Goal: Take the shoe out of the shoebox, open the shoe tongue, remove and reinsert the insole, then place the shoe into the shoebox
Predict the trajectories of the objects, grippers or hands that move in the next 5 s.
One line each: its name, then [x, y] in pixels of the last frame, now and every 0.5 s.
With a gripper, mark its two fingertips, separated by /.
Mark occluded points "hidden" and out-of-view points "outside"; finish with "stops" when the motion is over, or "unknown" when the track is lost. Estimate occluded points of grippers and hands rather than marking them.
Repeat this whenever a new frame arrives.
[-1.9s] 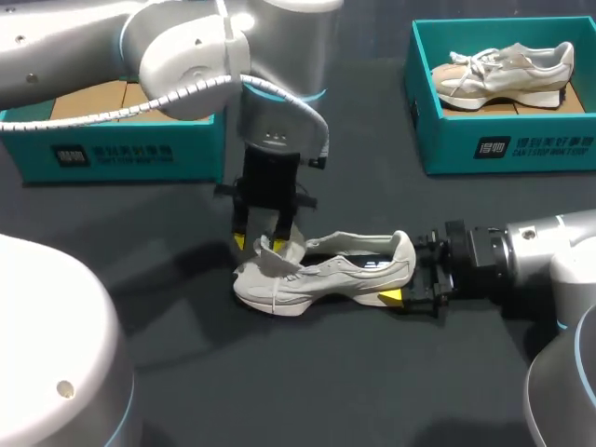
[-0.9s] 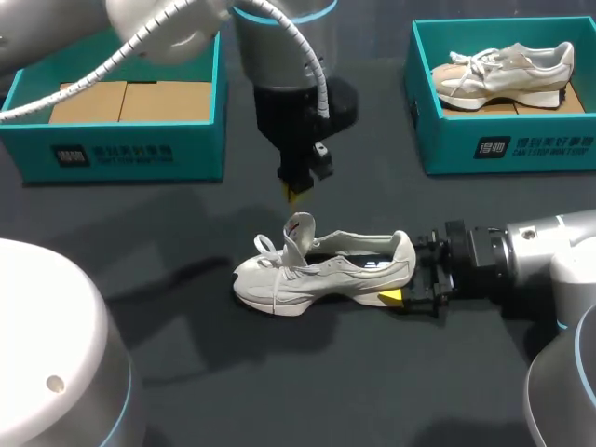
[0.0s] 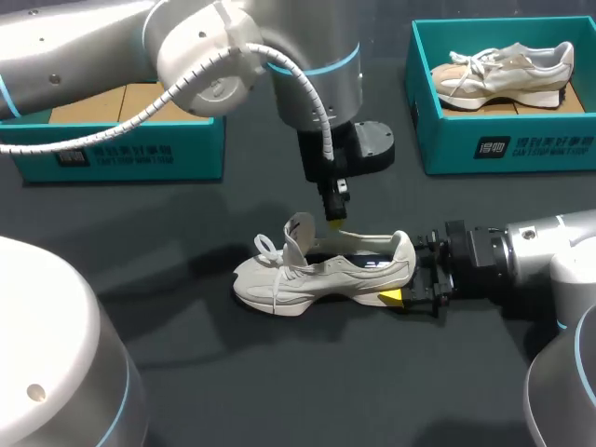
blue and black insole: [330, 272] [330, 272] [330, 272] [330, 272] [330, 272] [330, 272] hidden hidden [328, 263] [328, 261] [328, 257]
robot's left gripper: [338, 226]/[338, 226] [346, 233]/[346, 233] [350, 242]/[350, 242] [346, 264]/[346, 264] [340, 278]/[340, 278] [337, 277]/[338, 289] [339, 277]/[339, 281] [338, 270]/[338, 272] [329, 260]/[329, 260] [326, 251]/[326, 251] [332, 246]/[332, 246]

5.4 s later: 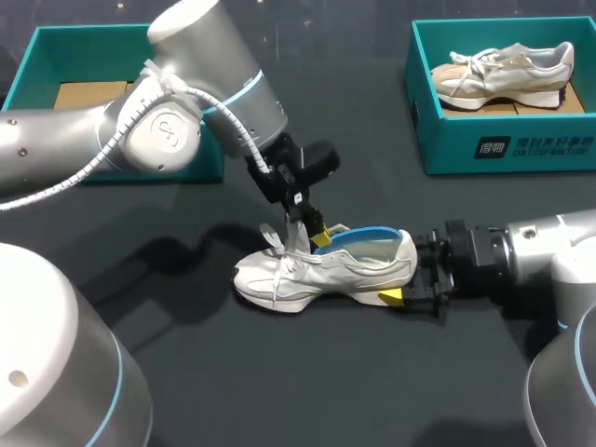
blue and black insole: [329, 254] [329, 256] [329, 257] [329, 255] [333, 253] [336, 251] [339, 250] [339, 250] [342, 246] [360, 235] [392, 214]
robot's left gripper: [325, 244]/[326, 244] [336, 243]/[337, 249] [346, 236]/[349, 252] [360, 238]/[361, 240] [363, 222]/[364, 224] [367, 218]/[375, 234] [364, 228]/[372, 245] [370, 234]/[378, 250] [376, 239]/[378, 242] [399, 230]/[400, 233] [434, 209]/[434, 212]

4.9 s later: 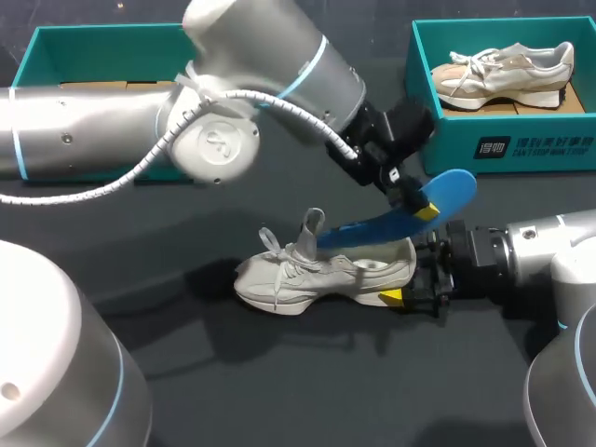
blue and black insole: [391, 217] [395, 200] [394, 187] [374, 187] [355, 195] [337, 206] [325, 224] [321, 233] stops
robot's left gripper: [432, 214]/[433, 216] [428, 204]/[429, 206] [441, 159]/[442, 161] [415, 159]/[415, 160] [391, 156]/[391, 157] [361, 167]/[361, 168] [345, 182]/[346, 183] [339, 191]/[340, 192] stops
robot's right gripper: [380, 296]/[378, 259] [380, 296]/[378, 259] [380, 296]/[378, 259] [380, 296]/[378, 259] [380, 296]/[378, 259] [380, 296]/[378, 259] [380, 296]/[378, 259] [381, 296]/[379, 259] [389, 299]/[388, 259] [400, 292]/[400, 252] [406, 289]/[409, 250]

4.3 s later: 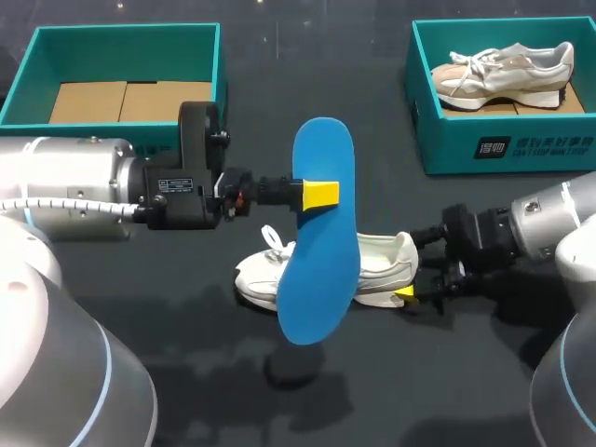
robot's right gripper: [396, 296]/[394, 256] [404, 293]/[405, 253] [403, 288]/[407, 247] [397, 279]/[400, 237] [391, 279]/[395, 236] [379, 270]/[382, 226] [363, 261]/[362, 219] [353, 264]/[351, 224] [343, 259]/[342, 232] [344, 250]/[344, 248] [351, 244]/[352, 242]

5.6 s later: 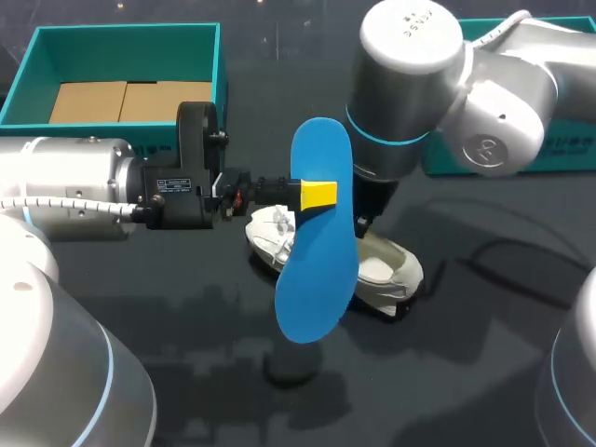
blue and black insole: [319, 233] [319, 233] [319, 233] [319, 233] [319, 233] [319, 233] [319, 233] [319, 233] [310, 191] [314, 160] [340, 137]
robot's left gripper: [335, 191]/[336, 192] [335, 191]/[336, 192] [335, 191]/[336, 192] [335, 191]/[336, 192] [335, 191]/[336, 192] [335, 191]/[336, 192] [335, 191]/[336, 192] [335, 191]/[336, 192] [331, 169]/[331, 172] [336, 140]/[336, 143] [349, 137]/[349, 141]
robot's right gripper: [355, 240]/[356, 238] [349, 237]/[351, 236] [340, 241]/[343, 240] [339, 255]/[341, 254] [343, 268]/[345, 268] [345, 271]/[347, 271] [328, 259]/[357, 260] [339, 243]/[381, 247] [354, 203]/[389, 219] [372, 197]/[399, 218] [383, 153]/[399, 187]

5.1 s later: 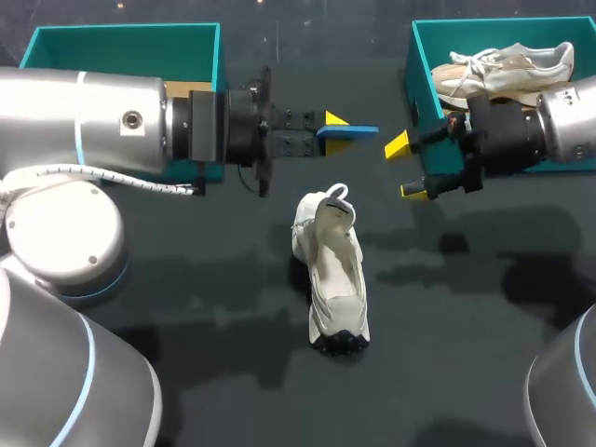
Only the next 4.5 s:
blue and black insole: [346, 132] [335, 146] [325, 158] [325, 162] [335, 159] [345, 157] [348, 159] [350, 162] [352, 167] [357, 176]
robot's left gripper: [353, 136]/[352, 140] [354, 157]/[354, 160] [350, 171]/[350, 174] [349, 179]/[349, 182] [359, 175]/[359, 178] [368, 178]/[368, 180] [372, 184]/[372, 186] [374, 189]/[373, 191] [373, 185]/[370, 193] [335, 148]/[323, 190]
robot's right gripper: [385, 156]/[400, 190] [386, 147]/[396, 184] [381, 135]/[386, 174] [375, 129]/[377, 172] [356, 133]/[359, 176] [346, 145]/[348, 172] [345, 154]/[346, 168] [347, 161]/[347, 166] [349, 165]/[348, 168] [356, 176]/[355, 178]

